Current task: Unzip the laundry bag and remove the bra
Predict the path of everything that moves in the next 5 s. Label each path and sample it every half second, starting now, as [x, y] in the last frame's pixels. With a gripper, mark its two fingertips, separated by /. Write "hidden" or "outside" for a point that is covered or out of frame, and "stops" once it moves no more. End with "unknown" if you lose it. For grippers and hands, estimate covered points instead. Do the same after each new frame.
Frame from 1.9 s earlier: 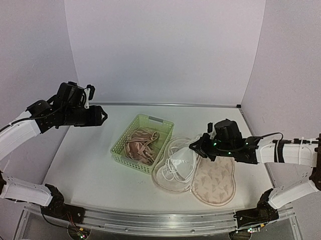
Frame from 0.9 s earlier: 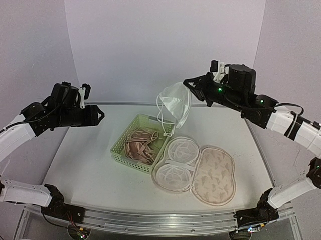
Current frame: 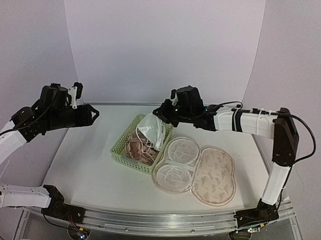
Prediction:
white bra: [151, 131] [142, 140] [140, 147] [142, 148] [144, 147] [145, 146] [145, 146] [145, 146] [142, 144] [137, 139] [133, 136]
green plastic basket: [142, 143] [142, 143] [142, 143] [142, 143] [142, 143] [142, 143] [142, 143] [142, 143] [140, 142] [133, 138] [128, 136]
dusty pink satin bra: [141, 146] [143, 146] [142, 145] [142, 144] [142, 144] [142, 144] [142, 144] [142, 144] [140, 142] [133, 137] [129, 134]
robot's left gripper: [88, 115]/[98, 114] [87, 116]/[97, 115] [87, 117]/[97, 115] [89, 119]/[99, 118] [92, 120]/[102, 119] [100, 125]/[110, 124] [114, 130]/[126, 131] [119, 132]/[130, 133] [119, 134]/[124, 134] [113, 132]/[114, 132] [108, 134]/[111, 134]
robot's right gripper: [154, 113]/[154, 113] [145, 123]/[145, 124] [145, 133]/[146, 133] [148, 137]/[154, 142] [158, 134]/[168, 140] [180, 129]/[193, 133] [205, 148]/[218, 150] [212, 156]/[224, 159] [216, 162]/[229, 165] [224, 167]/[235, 171] [229, 172]/[239, 176]

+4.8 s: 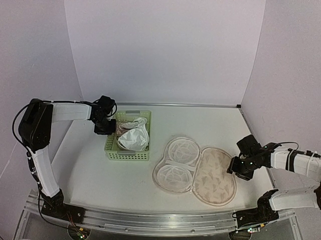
pink floral laundry bag: [195, 171] [194, 171] [193, 170] [194, 169] [204, 165] [214, 168] [216, 170] stops
robot's left gripper: [110, 133]/[111, 133] [106, 128]/[113, 128] [107, 119]/[115, 117] [106, 115]/[114, 114] [107, 114]/[115, 112] [107, 116]/[115, 114] [104, 120]/[113, 118] [102, 121]/[110, 119] [103, 122]/[111, 120] [103, 124]/[112, 123] [104, 124]/[112, 123]
robot's right gripper: [228, 171]/[238, 175] [230, 173]/[238, 176] [231, 174]/[233, 175] [233, 170]/[233, 170] [240, 150]/[240, 150] [244, 131]/[244, 131] [240, 144]/[252, 145] [245, 159]/[258, 164] [245, 161]/[256, 166] [245, 165]/[253, 169] [249, 167]/[249, 167]

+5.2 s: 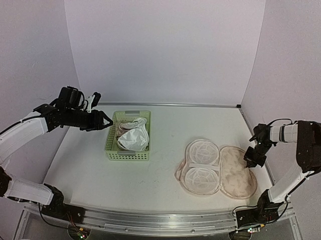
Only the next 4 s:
pink floral laundry bag: [218, 170] [222, 163] [220, 158] [211, 164] [206, 167] stops
robot's left gripper: [104, 124]/[112, 123] [105, 125]/[113, 124] [105, 126]/[113, 125] [106, 127]/[114, 126] [106, 128]/[114, 127] [105, 128]/[113, 127] [94, 121]/[111, 119] [80, 113]/[99, 111] [68, 124]/[87, 120]
robot's right gripper: [248, 166]/[248, 166] [247, 143]/[247, 143] [231, 132]/[232, 132] [211, 137]/[213, 137] [197, 144]/[205, 143] [189, 135]/[202, 133] [206, 120]/[228, 117] [239, 120]/[259, 124] [244, 124]/[261, 131]

